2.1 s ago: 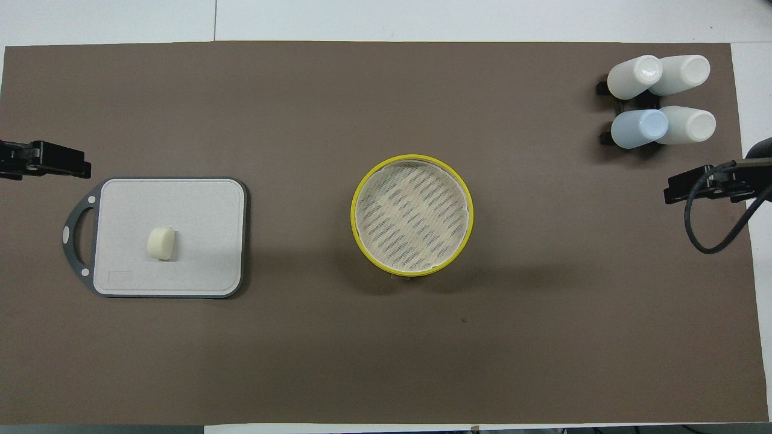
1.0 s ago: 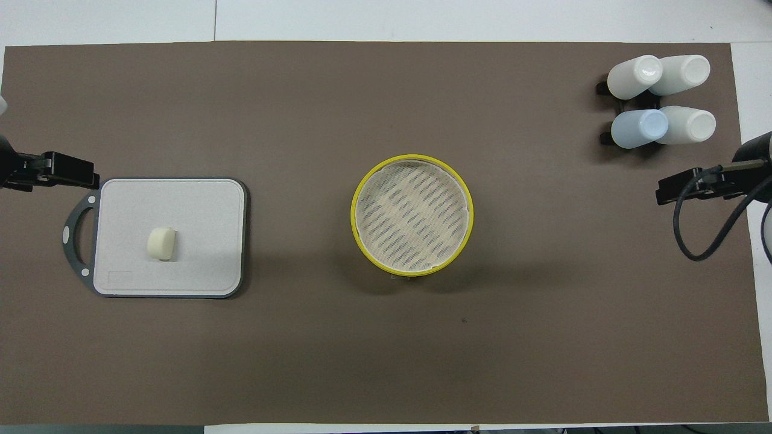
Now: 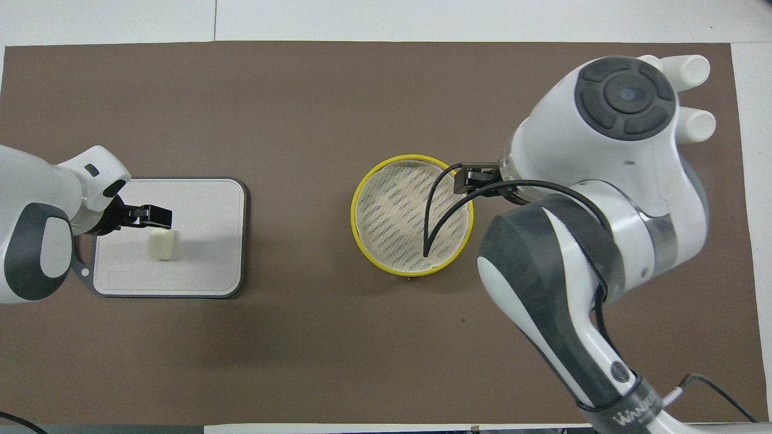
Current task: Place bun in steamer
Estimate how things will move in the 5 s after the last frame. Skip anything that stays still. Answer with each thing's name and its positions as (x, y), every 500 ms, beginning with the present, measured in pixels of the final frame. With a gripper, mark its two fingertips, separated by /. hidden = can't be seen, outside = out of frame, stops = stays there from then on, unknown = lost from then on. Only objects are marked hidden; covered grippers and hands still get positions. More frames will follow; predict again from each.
small white bun: (162, 244) (162, 244) (162, 244) (162, 244) (162, 244) (162, 244) (158, 241) (169, 218) (234, 204) hidden hidden
yellow-rimmed woven steamer lid: (413, 215) (413, 215) (413, 215) (413, 215) (413, 215) (415, 215) (468, 181) (568, 145) (614, 134) (619, 136) (622, 138)
robot's left gripper: (165, 221)/(118, 223) (177, 229)/(133, 230) (179, 230)/(137, 231) (183, 232)/(142, 233) (181, 237)/(140, 239) (176, 241)/(145, 242) (170, 240)/(150, 240) (178, 215)/(156, 218) (260, 196)/(235, 202) (368, 196)/(345, 205) (408, 204)/(386, 212)
robot's right gripper: (531, 196)/(474, 193) (446, 194)/(393, 187) (392, 202)/(343, 194) (372, 211)/(326, 204) (365, 210)/(345, 207) (356, 209)/(352, 208) (416, 148)/(411, 147) (514, 130)/(509, 129) (561, 121)/(556, 120) (568, 121)/(563, 121) (566, 128)/(562, 128)

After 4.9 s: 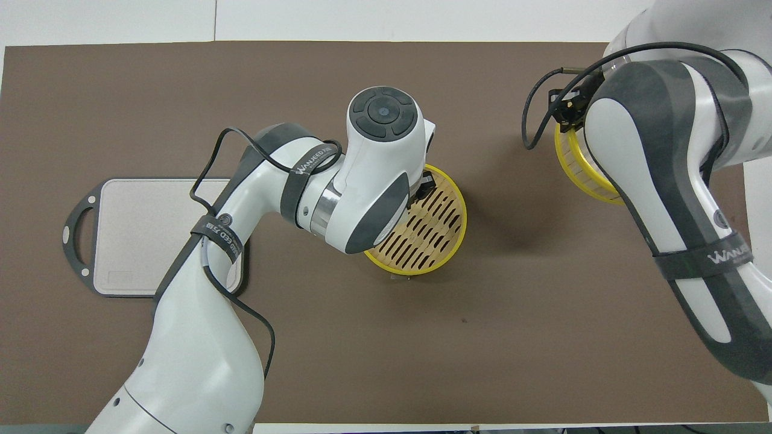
yellow-rimmed woven steamer lid: (624, 137) (616, 143) (614, 143) (613, 142) (547, 160) (473, 192) (431, 213) (415, 214) stops
robot's left gripper: (404, 202)/(382, 210) (413, 215)/(392, 223) (418, 218)/(393, 227) (416, 198)/(374, 216) (280, 166)/(230, 190) (132, 169)/(76, 183) (109, 175)/(51, 184) (88, 200)/(23, 209) (84, 197)/(18, 205) (107, 197)/(42, 201) (104, 197)/(39, 202)
robot's right gripper: (568, 126)/(563, 126) (560, 131)/(556, 131) (559, 133)/(554, 132) (558, 132)/(553, 132) (494, 145)/(489, 144) (411, 179)/(407, 179) (374, 198)/(370, 197) (359, 196)/(355, 195) stops

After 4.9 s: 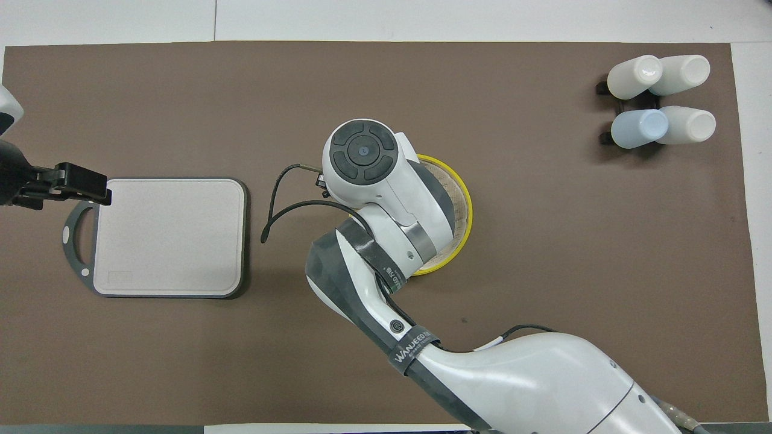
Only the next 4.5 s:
robot's right gripper: (357, 197)/(353, 195) (369, 199)/(345, 192) (426, 174)/(376, 165) (556, 132)/(500, 138) (643, 144)/(585, 154) (693, 168)/(632, 173) (706, 196)/(643, 201) (723, 196)/(658, 199) (726, 194)/(661, 197) (732, 195)/(667, 197)

